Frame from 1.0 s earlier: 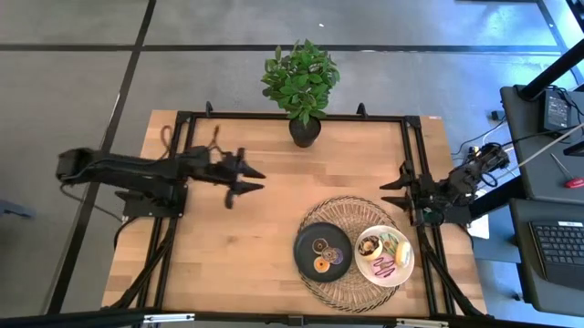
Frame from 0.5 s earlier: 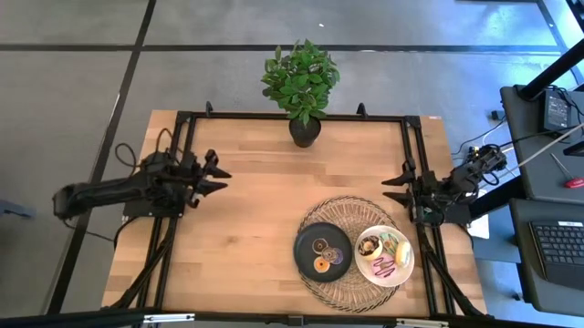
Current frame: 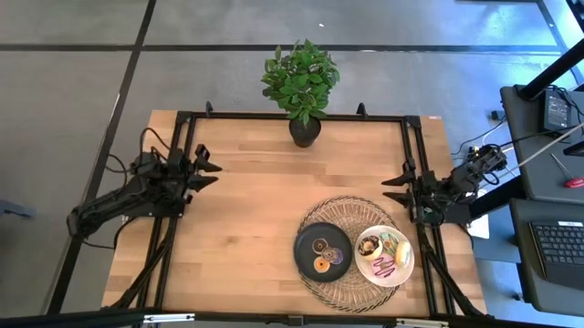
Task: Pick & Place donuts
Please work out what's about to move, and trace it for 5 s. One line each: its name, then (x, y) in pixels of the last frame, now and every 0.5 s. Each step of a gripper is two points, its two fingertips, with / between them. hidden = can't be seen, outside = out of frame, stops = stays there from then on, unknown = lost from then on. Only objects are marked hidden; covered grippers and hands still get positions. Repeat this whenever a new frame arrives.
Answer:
robot's left gripper: (221, 170)/(218, 178) (224, 154)/(225, 161) (224, 151)/(225, 158) (225, 151)/(226, 158) (224, 146)/(226, 152) stops
robot's right gripper: (383, 193)/(382, 184) (383, 189)/(382, 180) (377, 189)/(377, 179) (371, 186)/(372, 177) (369, 173)/(370, 164) (368, 165)/(371, 157) stops

